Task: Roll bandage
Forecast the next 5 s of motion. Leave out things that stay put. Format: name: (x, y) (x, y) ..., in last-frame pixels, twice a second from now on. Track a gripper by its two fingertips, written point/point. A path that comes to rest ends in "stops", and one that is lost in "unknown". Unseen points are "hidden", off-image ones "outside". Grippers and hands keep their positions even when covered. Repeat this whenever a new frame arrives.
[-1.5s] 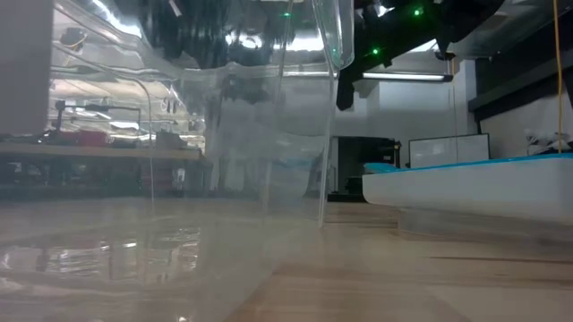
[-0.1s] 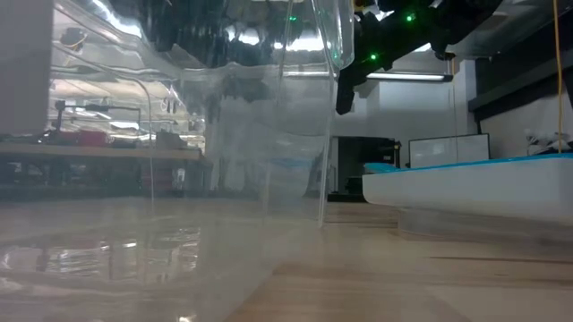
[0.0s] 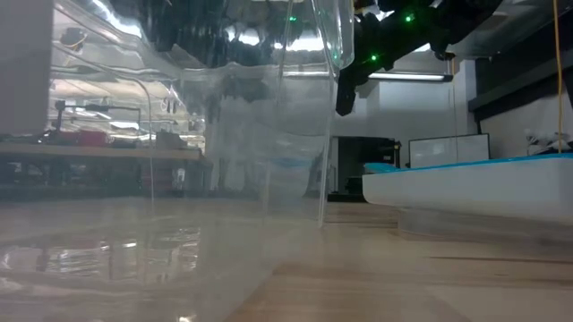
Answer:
robot's left gripper: (290, 100)/(290, 100) (293, 96)/(293, 96) (293, 96)/(293, 96) (289, 101)/(289, 101) (289, 102)/(289, 102) (292, 101)/(292, 101) (295, 96)/(295, 96) (297, 93)/(297, 93) (301, 88)/(301, 88) (294, 109)/(294, 109) (293, 110)/(296, 107)
robot's right gripper: (309, 94)/(314, 84) (315, 92)/(320, 81) (308, 98)/(313, 89) (301, 85)/(305, 77) (304, 89)/(307, 83) (304, 90)/(308, 84) (309, 103)/(311, 101) (309, 118)/(309, 116) (311, 117)/(311, 117) (303, 104)/(303, 104) (307, 100)/(308, 100)

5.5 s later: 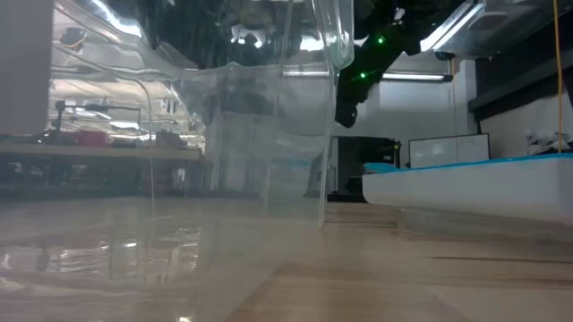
clear plastic bag: hidden (300, 156) (305, 158) (311, 154) (318, 138) (330, 119) (342, 118) (348, 118) (346, 114) (342, 112) (340, 111)
robot's left gripper: (286, 116)/(299, 106) (286, 122)/(299, 113) (291, 125)/(304, 118) (294, 124)/(306, 118) (296, 120)/(306, 117) (294, 122)/(304, 119) (285, 138)/(294, 136) (274, 148)/(283, 146) (270, 161)/(280, 157) (270, 179)/(280, 176) (274, 185)/(284, 182)
robot's right gripper: (326, 118)/(326, 118) (340, 132)/(340, 132) (346, 136)/(346, 136) (358, 143)/(358, 143) (366, 126)/(366, 126) (386, 119)/(386, 119) (397, 121)/(397, 121) (403, 120)/(403, 120) (398, 117)/(398, 117) stops

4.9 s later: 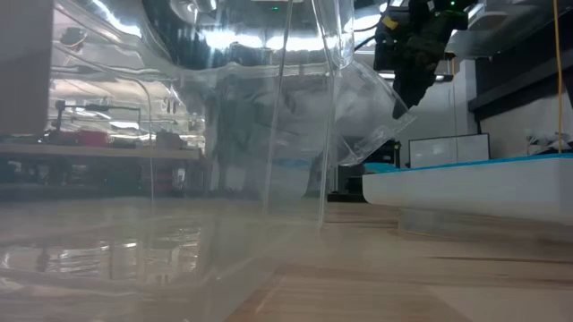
clear plastic bag: (340, 111) (340, 111) (340, 111) (340, 111) (340, 111) (341, 110) (344, 113) (340, 116) (329, 116) (317, 115) (305, 114)
green bandage roll: hidden hidden hidden (317, 199) (325, 199) (331, 198) (327, 197) hidden hidden hidden hidden
robot's left gripper: (274, 181)/(284, 177) (282, 191)/(292, 187) (285, 201)/(295, 197) (290, 205)/(300, 201) (292, 222)/(303, 217) (302, 215)/(310, 212) (308, 204)/(311, 202) (274, 160)/(277, 159) (274, 105)/(277, 103) (301, 67)/(303, 64) (299, 67)/(301, 64)
robot's right gripper: (394, 116)/(394, 116) (394, 116)/(394, 116) (394, 116)/(394, 116) (394, 116)/(394, 116) (394, 116)/(394, 116) (394, 116)/(394, 116) (398, 120)/(398, 120) (403, 125)/(403, 125) (391, 122)/(391, 122) (352, 110)/(352, 110) (337, 106)/(337, 106)

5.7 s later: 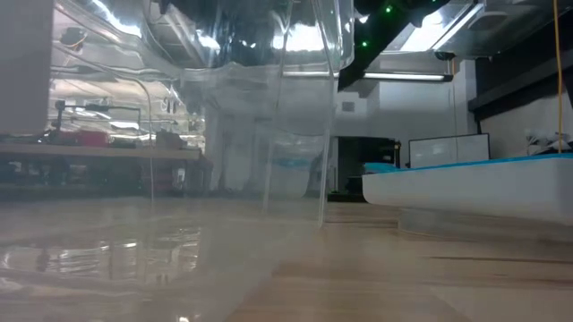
clear plastic bag: (288, 112) (287, 109) (285, 112) (283, 105) (284, 95) (286, 85) (289, 78) (289, 69) (293, 61) (317, 55) (341, 50)
green bandage roll: hidden hidden hidden hidden hidden hidden hidden hidden hidden (342, 66) (352, 53)
robot's left gripper: (288, 80)/(291, 78) (281, 91)/(283, 89) (284, 85)/(287, 83) (278, 93)/(281, 91) (283, 86)/(286, 83) (290, 75)/(293, 71) (288, 79)/(300, 64) (293, 66)/(305, 47) (289, 42)/(300, 21) (293, 26)/(303, 12) (297, 14)/(304, 6)
robot's right gripper: (319, 95)/(319, 95) (314, 92)/(314, 92) (314, 107)/(314, 107) (302, 95)/(302, 95) (286, 82)/(286, 82) (283, 68)/(283, 68) (282, 48)/(282, 49) (296, 45)/(296, 45) (327, 25)/(327, 25) (352, 17)/(352, 17) outside

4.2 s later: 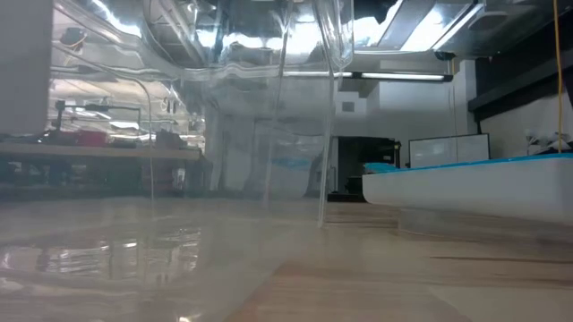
clear plastic bag: (295, 58) (328, 53) (345, 49) (344, 48) (344, 47) (344, 50) (342, 55) (326, 63) (313, 76) (309, 81) (305, 89)
green bandage roll: hidden (345, 63) (354, 49) (354, 47) (353, 46) (351, 49) (346, 58) (335, 74) (312, 97) (306, 101) (301, 108)
robot's left gripper: (290, 38)/(301, 17) (296, 17)/(304, 7) (297, 14)/(304, 5) (310, 15)/(317, 5) (317, 9)/(318, 7) (317, 9)/(317, 8) (315, 13)/(315, 13) (308, 26)/(308, 26) (300, 43)/(300, 43) (300, 43)/(300, 43) (292, 57)/(292, 57)
robot's right gripper: (336, 21)/(336, 21) (368, 17)/(368, 17) outside outside outside outside outside outside/(347, 7) (348, 1)/(343, 11) (341, 17)/(337, 28) (331, 35)/(327, 44)

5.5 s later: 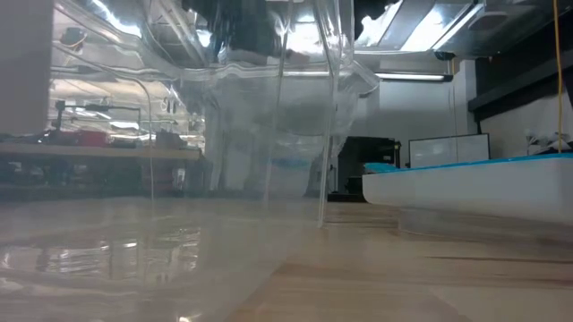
clear plastic bag: (301, 100) (301, 103) (306, 98) (304, 101) (305, 100) (305, 101) (299, 105) (293, 112) (296, 117) (301, 118) (304, 119)
green bandage roll: (295, 118) (297, 117) (312, 102) (304, 112) (306, 110) (305, 110) (295, 115) (287, 120) (298, 121) (309, 121) (315, 123)
robot's right gripper: (323, 21)/(319, 31) (313, 29)/(310, 34) (301, 34)/(299, 39) (302, 16)/(297, 24) (286, 17)/(283, 24) (287, 28)/(285, 33) (288, 32)/(287, 33) (298, 46)/(298, 46) (299, 49)/(299, 50) (292, 36)/(292, 37) (299, 45)/(299, 45)

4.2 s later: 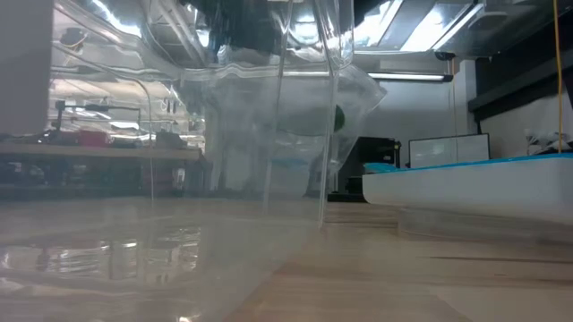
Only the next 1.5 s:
green bandage roll: (306, 121) (312, 122) (317, 123) (322, 124)

